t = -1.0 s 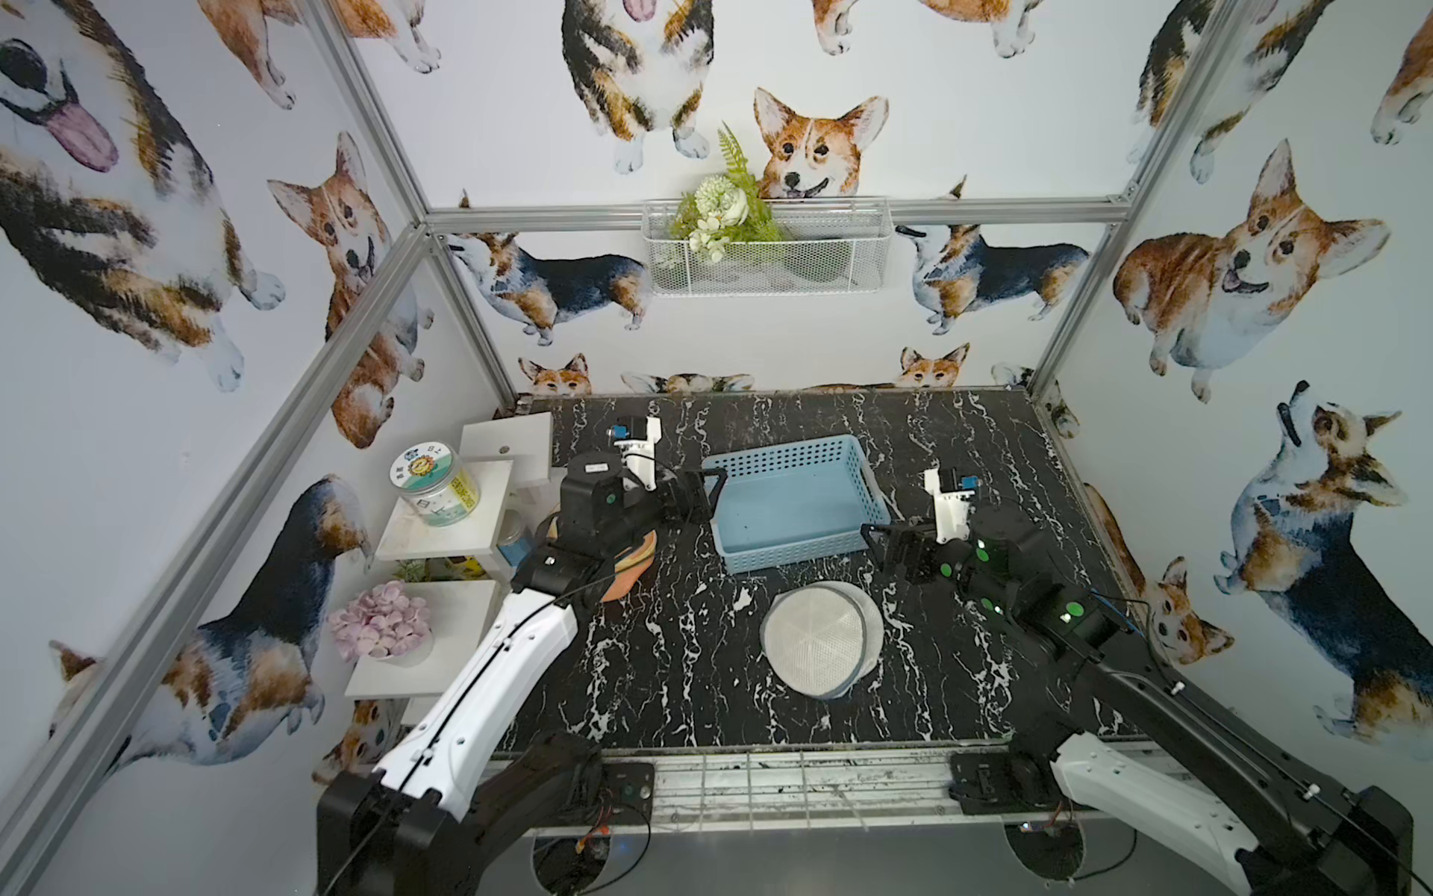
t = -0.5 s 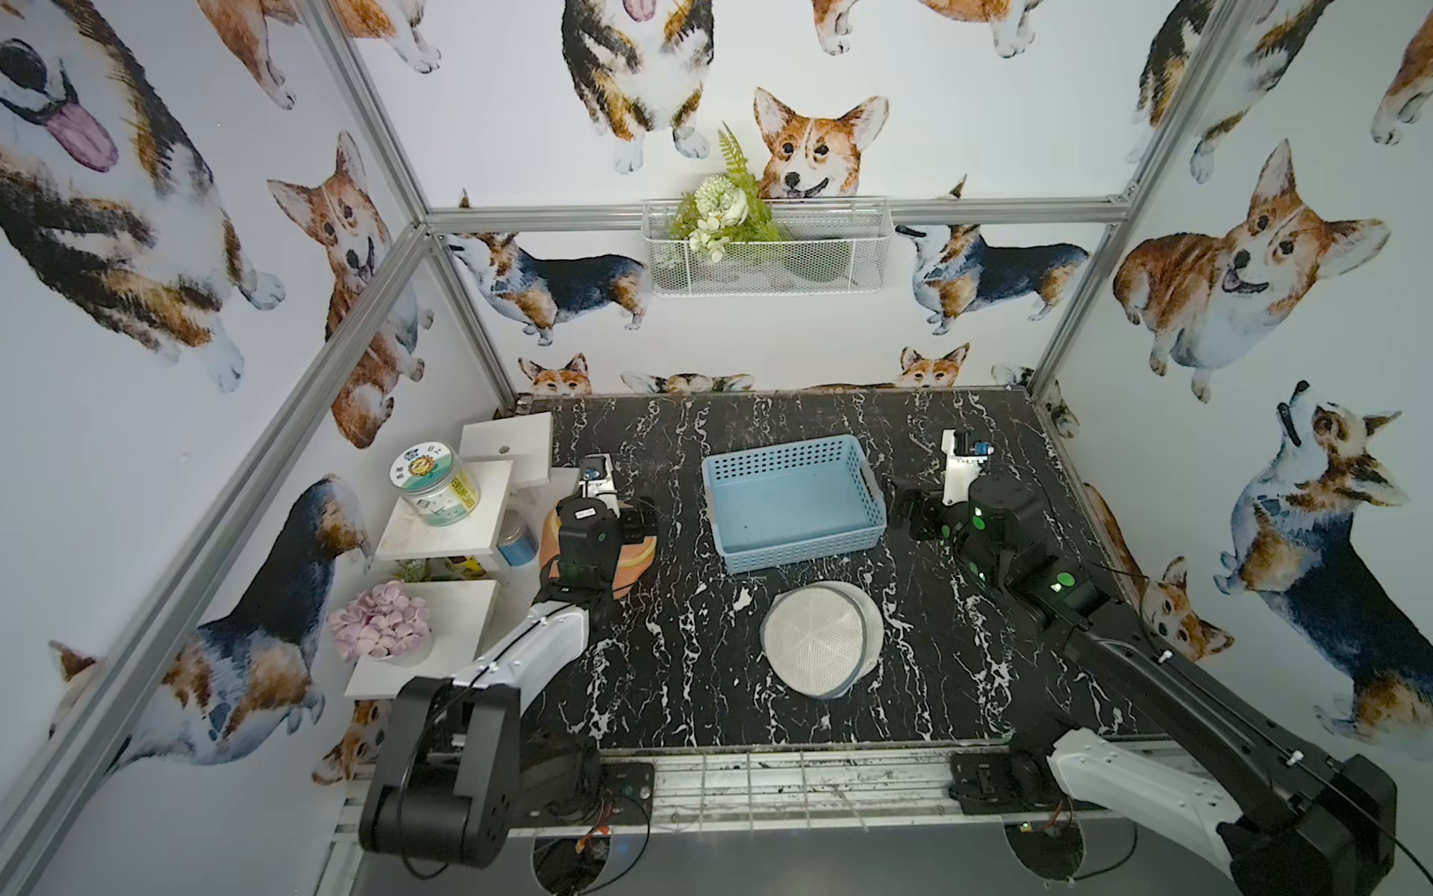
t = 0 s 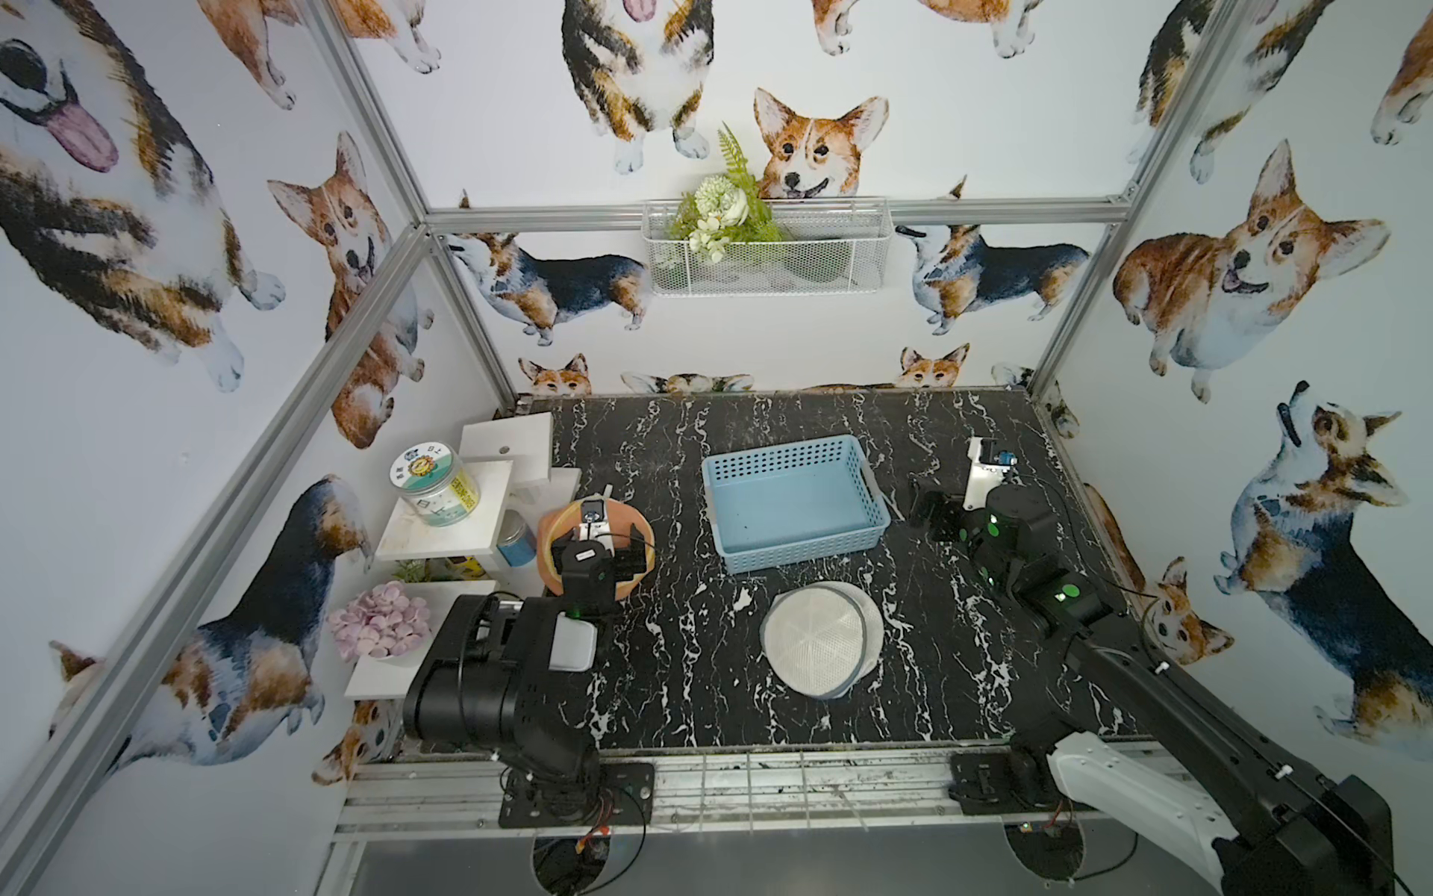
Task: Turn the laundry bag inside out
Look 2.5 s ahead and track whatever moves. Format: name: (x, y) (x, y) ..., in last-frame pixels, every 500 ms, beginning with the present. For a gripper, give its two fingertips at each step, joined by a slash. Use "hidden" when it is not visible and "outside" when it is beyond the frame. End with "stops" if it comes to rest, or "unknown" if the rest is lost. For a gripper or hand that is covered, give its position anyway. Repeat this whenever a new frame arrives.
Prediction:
robot's right gripper: (912, 478)/(969, 481) (995, 482)/(1056, 502) (998, 506)/(1056, 521) (953, 514)/(1006, 518) stops

